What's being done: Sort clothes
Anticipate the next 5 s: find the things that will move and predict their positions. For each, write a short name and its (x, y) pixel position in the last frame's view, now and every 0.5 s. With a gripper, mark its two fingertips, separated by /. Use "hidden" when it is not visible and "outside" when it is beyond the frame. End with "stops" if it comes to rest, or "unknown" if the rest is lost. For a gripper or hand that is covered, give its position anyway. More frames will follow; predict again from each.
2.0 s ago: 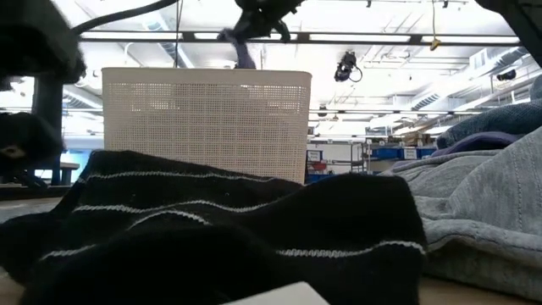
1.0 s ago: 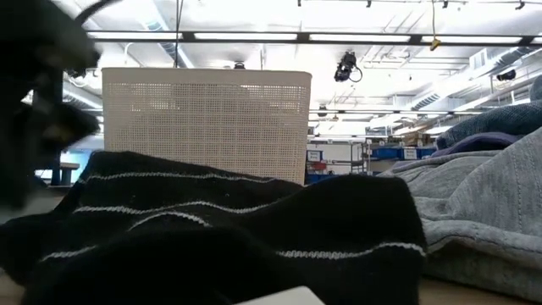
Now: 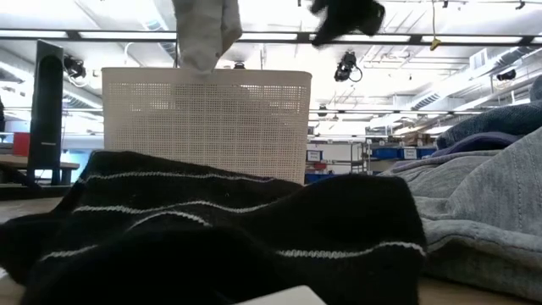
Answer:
light gray sock: (206, 25) (203, 56) hidden hidden hidden hidden hidden hidden hidden hidden hidden
black striped sock: (220, 236) (220, 236) (220, 236) (220, 228) (264, 76) (249, 17) (240, 55) hidden hidden hidden hidden
heather gray shirt: (347, 220) (347, 220) (347, 220) (347, 220) (347, 220) (347, 220) (347, 220) (347, 220) (347, 220) (332, 207) (285, 168)
blue denim-like garment: (512, 140) (512, 140) (512, 140) (512, 140) (512, 140) (512, 140) (512, 140) (512, 140) (512, 140) (512, 145) (512, 160)
robot's left gripper: outside (207, 13)/(207, 13) (197, 50)/(198, 48) (186, 28)/(188, 20) (150, 7)/outside (155, 15)/outside (170, 33)/(165, 15) (202, 24)/(197, 0) (283, 80)/(283, 65) (350, 198)/(356, 194) (259, 202)/(259, 202)
robot's right gripper: (315, 10)/(317, 42) (263, 73)/(255, 108) (215, 146)/(215, 175) (233, 201)/(232, 203) (292, 55)/(292, 56) outside (246, 27)/(247, 28) (252, 20)/(264, 29) outside outside outside

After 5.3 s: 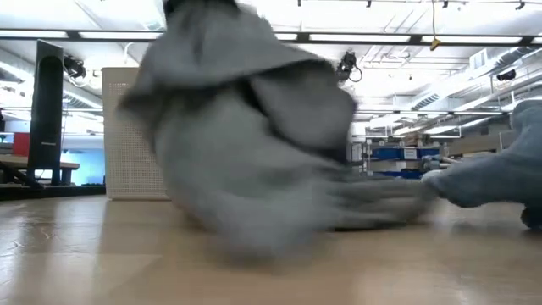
white perforated basket: (206, 134) (206, 134) (206, 134) (206, 134) (206, 134) (206, 134) (208, 134) (212, 133) (216, 133) (218, 133) (224, 132)
heather gray shirt: (254, 142) (225, 102) (197, 62) (174, 30) hidden hidden hidden hidden hidden hidden hidden
purple sock: hidden hidden hidden (214, 199) (214, 199) (214, 199) (215, 199) (217, 200) (218, 200) (218, 199) (262, 147)
gray sock with tag: hidden hidden hidden (175, 194) (175, 194) (175, 194) (175, 194) (175, 194) (175, 194) (172, 195) (208, 194)
blue denim-like garment: (512, 169) (513, 174) (514, 179) stops
robot's left gripper: (238, 19)/(238, 19) outside outside outside (216, 31)/(216, 31) (208, 127)/(215, 125) (208, 138)/(220, 130) (207, 37)/(215, 24) outside (169, 44)/(168, 22) (173, 42)/(171, 22)
robot's right gripper: outside (385, 6)/(384, 27) (349, 17)/(353, 46) (343, 28)/(349, 55) (332, 24)/(339, 52) (331, 22)/(340, 51) (331, 21)/(340, 51) (291, 67)/(301, 93) (222, 150)/(237, 160) (210, 208)/(226, 211) (278, 114)/(278, 115)

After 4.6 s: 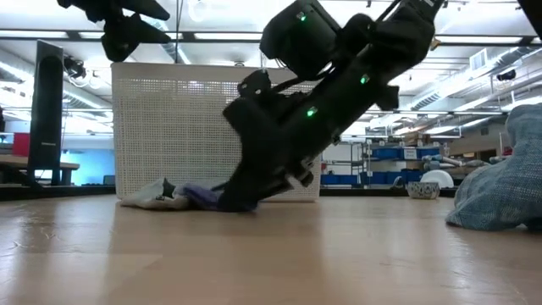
purple sock: (218, 198) (273, 134) (285, 57) (285, 12) (279, 39) (286, 78) hidden hidden hidden hidden hidden
gray sock with tag: (171, 195) (217, 194) (232, 196) (241, 197) (242, 200) (242, 199) (238, 187) (248, 159) (312, 66) (263, 42) hidden
blue denim-like garment: (515, 182) (515, 182) (515, 182) (515, 182) (515, 182) (515, 182) (515, 182) (515, 182) (515, 182) (510, 188) (485, 184)
robot's left gripper: (169, 49)/(167, 28) (175, 26)/(170, 6) outside (221, 86)/(215, 72) (240, 186)/(237, 184) (239, 200)/(238, 199) (231, 205)/(231, 204) (271, 111)/(271, 111) outside outside (231, 12)/(232, 11)
robot's right gripper: (221, 208)/(228, 209) (286, 79)/(286, 80) (310, 21)/(310, 21) outside (272, 11)/(273, 12) (273, 21)/(282, 31) outside outside outside outside outside

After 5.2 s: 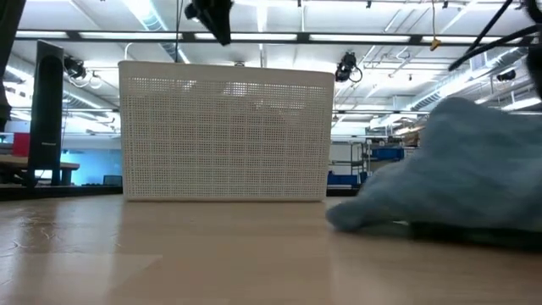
white perforated basket: (225, 132) (225, 132) (225, 132) (225, 132) (225, 132) (225, 132) (225, 132) (227, 131) (213, 126) (202, 123) (215, 122)
blue denim-like garment: (470, 180) (445, 175) (448, 149) (370, 64) (282, 44) (233, 56) (230, 75) hidden hidden hidden hidden
robot's left gripper: (224, 40)/(228, 39) (239, 41)/(243, 35) (187, 4)/outside outside (143, 18)/outside (130, 33)/(119, 8) (131, 22)/outside outside outside outside outside
robot's right gripper: outside outside (444, 79)/(445, 81) outside outside outside (212, 97)/(216, 99) (201, 146)/(220, 156) (171, 90)/(185, 114) (210, 24)/(225, 46) (211, 87)/(229, 95)

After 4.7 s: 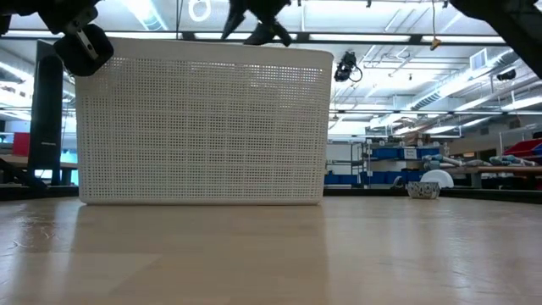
white perforated basket: (202, 123) (224, 121) (245, 120) (262, 119) (262, 119) (263, 119) (276, 120) (284, 121) stops
robot's left gripper: outside outside outside outside (126, 41)/(111, 23) (129, 43)/(115, 25) (170, 88)/(163, 79) (171, 75)/(166, 66) (157, 66)/(152, 58) (154, 63)/(150, 56) (154, 63)/(149, 55)
robot's right gripper: (225, 40)/(241, 52) (207, 131)/(227, 139) (214, 143)/(234, 154) (272, 117)/(289, 120) (295, 2)/(308, 18) outside outside outside outside outside outside/(463, 29)

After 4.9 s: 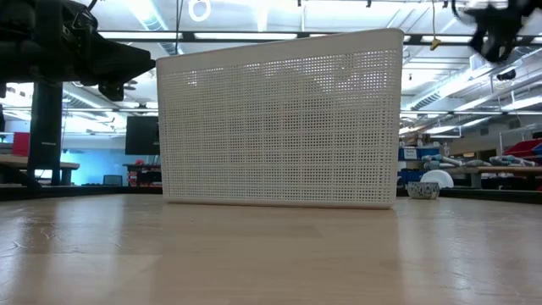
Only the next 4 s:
robot's right gripper: outside/(463, 2) (473, 49)/(447, 80) (431, 102)/(419, 117) (426, 112)/(416, 120) (420, 108)/(413, 116) stops

